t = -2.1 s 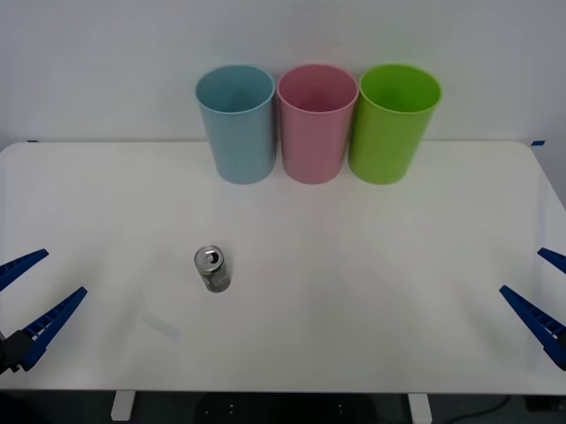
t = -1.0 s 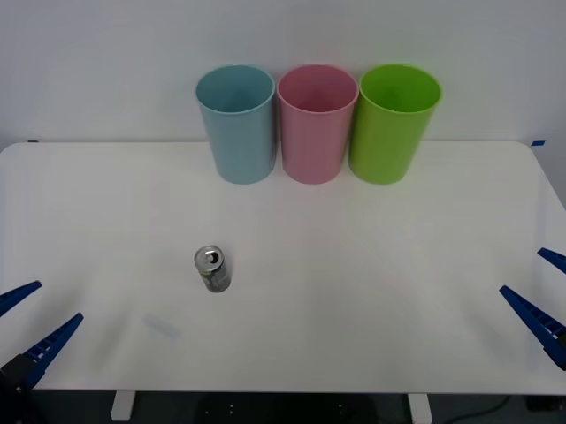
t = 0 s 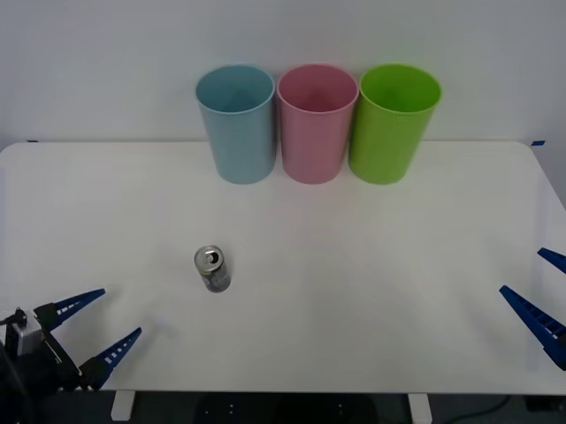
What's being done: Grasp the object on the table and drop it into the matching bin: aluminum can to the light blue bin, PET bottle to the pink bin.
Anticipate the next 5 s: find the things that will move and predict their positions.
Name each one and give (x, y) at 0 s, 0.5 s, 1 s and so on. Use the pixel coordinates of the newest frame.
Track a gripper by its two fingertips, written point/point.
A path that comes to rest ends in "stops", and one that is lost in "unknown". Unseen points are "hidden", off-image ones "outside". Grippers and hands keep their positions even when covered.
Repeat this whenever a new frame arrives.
aluminum can: (212, 269) (212, 269) (212, 269) (212, 269) (212, 269) (212, 269) (211, 268) (204, 263) (185, 252) (163, 233) (147, 194)
robot's left gripper: (135, 327)/(101, 293) (166, 314)/(132, 281) (193, 300)/(159, 268) (215, 293)/(180, 261) (230, 284)/(196, 254) (241, 275)/(207, 245) (235, 269)/(214, 250) (219, 258)/(217, 256) (198, 243)/(196, 241) (176, 227)/(174, 226) (161, 188)/(158, 187)

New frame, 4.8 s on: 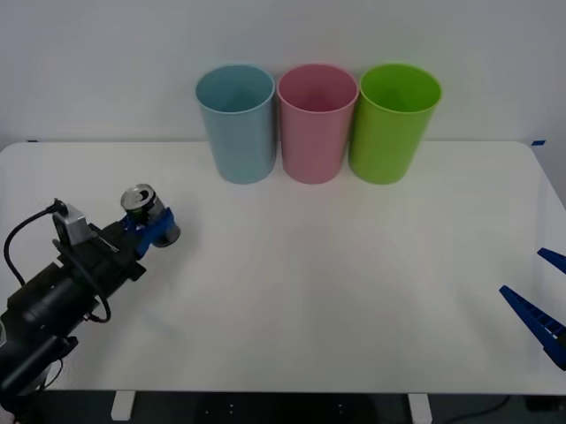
aluminum can: (151, 216) (140, 162) (154, 125) (168, 89) (183, 53) (211, 39) (218, 47) (233, 125) hidden hidden hidden
robot's left gripper: (165, 206)/(163, 204) (154, 151)/(152, 150) (146, 98)/(143, 98) (157, 62)/(154, 62) (191, 45)/(188, 44) (219, 31)/(215, 30) (224, 28)/(221, 27) (243, 30)/(205, 25) (244, 36)/(197, 32) (228, 51)/(183, 48) (198, 83)/(157, 72)

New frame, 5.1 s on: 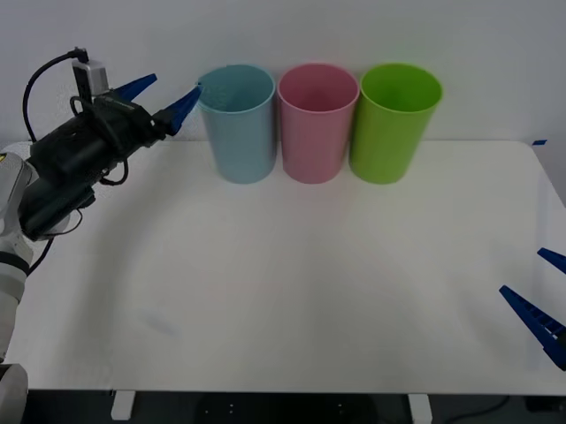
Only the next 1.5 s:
robot's left gripper: (194, 89)/(154, 77) (155, 137)/(118, 115) (104, 190)/(67, 160) (61, 233)/(22, 199)

